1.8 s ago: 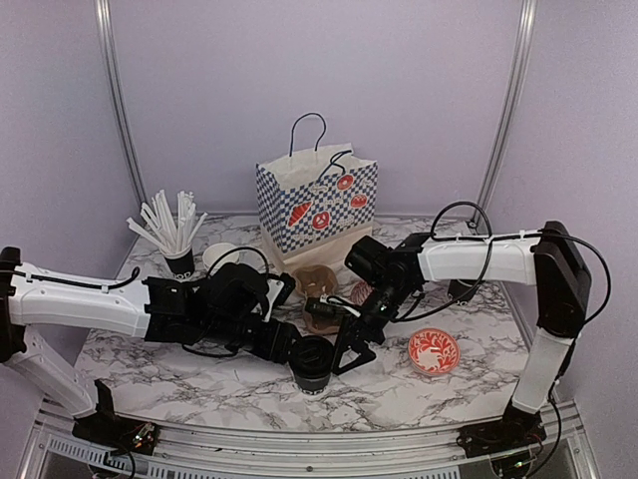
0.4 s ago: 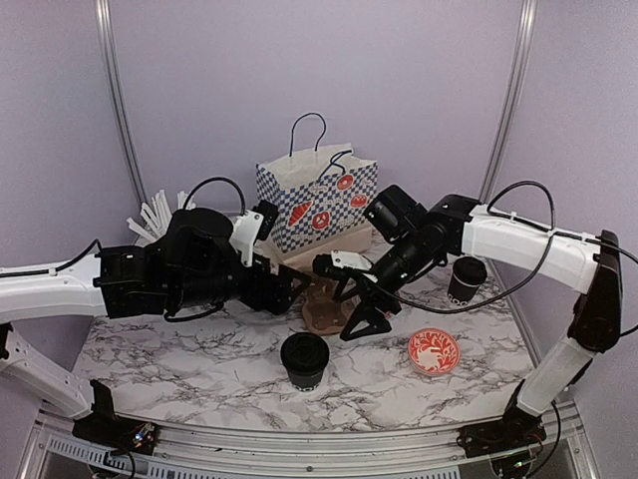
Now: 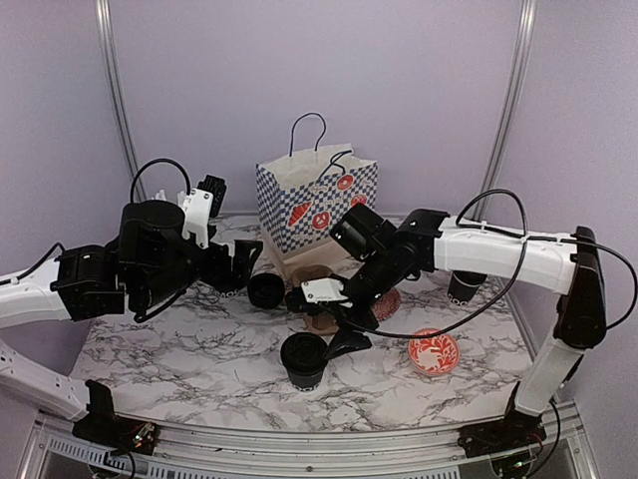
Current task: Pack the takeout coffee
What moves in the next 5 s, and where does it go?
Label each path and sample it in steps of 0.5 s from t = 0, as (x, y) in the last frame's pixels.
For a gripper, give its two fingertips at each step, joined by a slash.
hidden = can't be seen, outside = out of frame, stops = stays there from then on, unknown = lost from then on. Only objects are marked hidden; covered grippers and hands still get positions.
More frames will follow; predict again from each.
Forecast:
black lidded coffee cup: (305, 361) (305, 361) (305, 358) (350, 305) (397, 287) (427, 275) stops
robot's left gripper: (216, 231)/(261, 247) (207, 238)/(251, 252) (207, 244)/(252, 258) (210, 246)/(254, 261) (221, 252)/(264, 270) (226, 242)/(269, 262) (263, 171)/(296, 186) (306, 181)/(324, 191) (322, 183)/(322, 183) (318, 168)/(336, 185) (331, 185)/(334, 188)
robot's right gripper: (326, 357)/(311, 316) (312, 365)/(298, 327) (308, 363)/(298, 332) (364, 284)/(364, 258) (424, 245)/(436, 230) (418, 266)/(437, 251) (422, 243)/(441, 227) (422, 260)/(441, 245) stops

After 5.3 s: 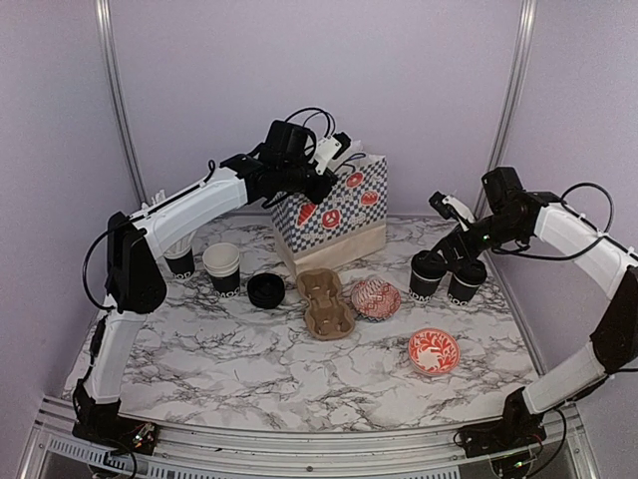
blue checkered paper bag: (328, 208) (345, 148) (327, 236) (283, 304) (249, 325) (240, 327) (241, 328) (247, 326) stops
brown cardboard cup carrier: (325, 303) (333, 316) (333, 316) hidden (328, 306) (328, 303) (330, 299) (331, 290) (333, 283) (336, 276) (344, 264)
robot's left gripper: (334, 181)/(334, 181) (341, 116)/(341, 116) (293, 188)/(293, 188) (254, 286)/(254, 286) (225, 322)/(225, 322) (211, 315)/(214, 332) (209, 311)/(213, 333) (203, 303)/(208, 327) (193, 285)/(200, 309) (189, 278)/(197, 302) (186, 277)/(194, 299)
robot's right gripper: (426, 261)/(445, 244) (427, 260)/(446, 243) (426, 259)/(446, 242) (413, 269)/(424, 245) (375, 308)/(378, 283) (340, 294)/(344, 276) (334, 285)/(337, 278) (338, 260)/(342, 254) (339, 252)/(343, 247) (334, 297)/(335, 295) (351, 271)/(352, 270)

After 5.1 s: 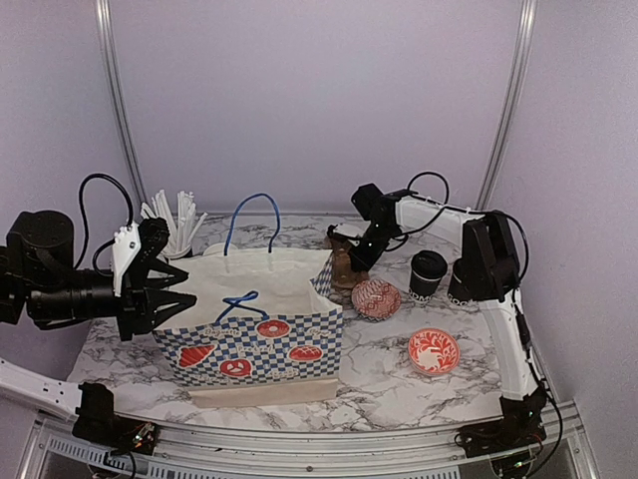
blue checkered paper bag: (251, 325) (251, 325) (251, 325) (251, 325) (251, 325) (251, 325) (251, 325) (253, 326) (254, 327) (256, 327) (277, 338)
brown cardboard cup carrier: (345, 262) (356, 257) (356, 256) (355, 256) (355, 255) (358, 209) (359, 158) (331, 205) (302, 257) (273, 309) (285, 333)
robot's left gripper: (187, 278)/(195, 300) (190, 280)/(198, 303) (191, 278)/(200, 300) (193, 280)/(202, 303) (193, 278)/(203, 301) (168, 230)/(186, 260) (172, 219)/(197, 245) (130, 197)/(158, 208) (100, 198)/(128, 206) (110, 203)/(139, 212) (121, 205)/(151, 216)
robot's right gripper: (355, 270)/(356, 268) (361, 262)/(367, 256) (353, 253)/(361, 247) (351, 260)/(360, 253) (353, 258)/(358, 254) (358, 209)/(363, 205) (366, 161)/(367, 155) (273, 219)/(270, 210) (246, 264)/(244, 254) (273, 316)/(270, 307) (316, 343)/(312, 331)

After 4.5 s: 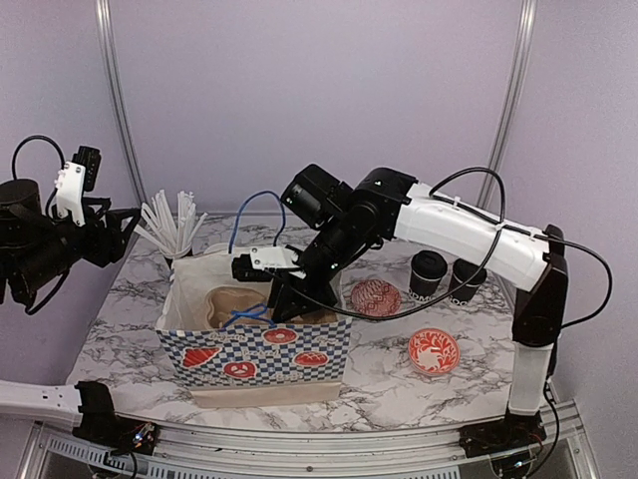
blue checkered paper bag: (256, 327) (278, 339) (300, 350) (313, 356) (313, 354) (313, 352) (317, 348) stops
brown cardboard cup carrier: (271, 312) (286, 334) (300, 356) (309, 368) (309, 368) (309, 369) (311, 370) hidden hidden hidden hidden
robot's left gripper: (111, 203)/(140, 213) (122, 205)/(151, 216) (123, 210)/(152, 221) (196, 230)/(219, 254) (262, 257)/(276, 282) (272, 285)/(275, 293) (286, 276)/(286, 276) stops
robot's right gripper: (275, 321)/(272, 311) (316, 342)/(312, 331) (321, 375)/(316, 364) (328, 357)/(312, 319) (405, 241)/(403, 200) (434, 252)/(444, 231) (428, 265)/(436, 246) (425, 267)/(433, 250) (426, 269)/(433, 253) (427, 277)/(435, 259) (429, 276)/(436, 260)

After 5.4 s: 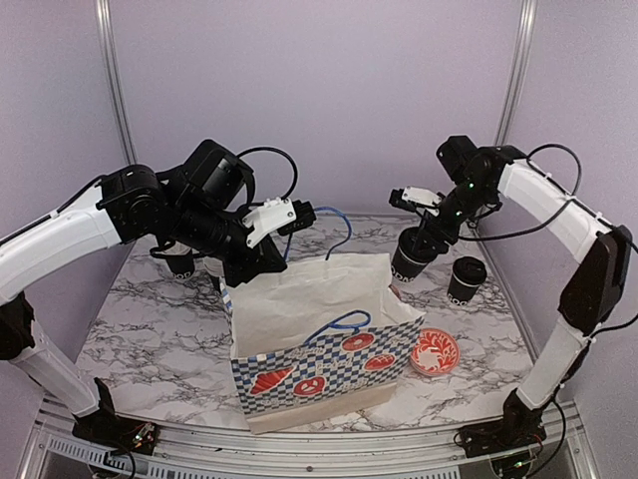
black lidded coffee cup: (413, 253) (384, 248) (348, 266) (315, 274) (333, 327) (367, 359) (372, 364) (365, 361) (357, 361) (352, 364) (348, 362)
blue checkered paper bag: (319, 340) (313, 332) (310, 327) (313, 325) (314, 334) (325, 370) (326, 379) (328, 380) stops
brown cardboard cup carrier: hidden hidden hidden (307, 345) (309, 349) (314, 364) (313, 370) (313, 371) (313, 373) (311, 373) (304, 374)
robot's left gripper: (283, 266)/(283, 266) (283, 257)/(283, 257) (283, 255)/(283, 255) (285, 251)/(285, 252) (272, 209)/(283, 236) (257, 246)/(274, 267) (278, 274)/(294, 292) (294, 292)/(307, 310) (305, 309)/(314, 326) stops
robot's right gripper: (415, 252)/(422, 231) (425, 206)/(422, 172) (383, 277)/(368, 234) (329, 281)/(318, 243) (344, 336)/(324, 292) (381, 381)/(357, 342) (393, 392)/(368, 358) (380, 379)/(359, 345) (376, 382)/(357, 349) (369, 385)/(350, 353) (365, 381)/(346, 349)

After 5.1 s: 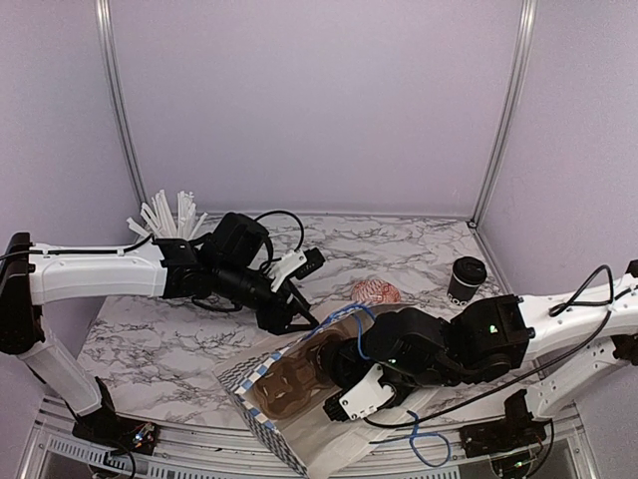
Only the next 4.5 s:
blue checkered paper bag: (327, 384) (328, 384) (331, 384) (332, 384) (331, 382) (332, 381) (332, 381) (329, 372) (305, 336) (302, 321)
brown cardboard cup carrier: (303, 374) (306, 378) (311, 385) (310, 387) (306, 385) (309, 387) (312, 387) (311, 383) (303, 366) hidden
robot's left gripper: (309, 310)/(317, 327) (297, 300)/(308, 315) (295, 315)/(306, 329) (294, 316)/(306, 329) (293, 318)/(305, 331) (295, 317)/(306, 330) (296, 318)/(306, 331) (287, 307)/(298, 319) (255, 259)/(269, 270) (243, 248)/(258, 259)
robot's right gripper: (363, 380)/(344, 349) (371, 376)/(352, 344) (371, 379)/(352, 347) (367, 391)/(347, 360) (363, 390)/(342, 360) (368, 384)/(348, 354) (369, 386)/(348, 357) (362, 383)/(341, 353) (346, 358)/(329, 329) (341, 345)/(330, 319)

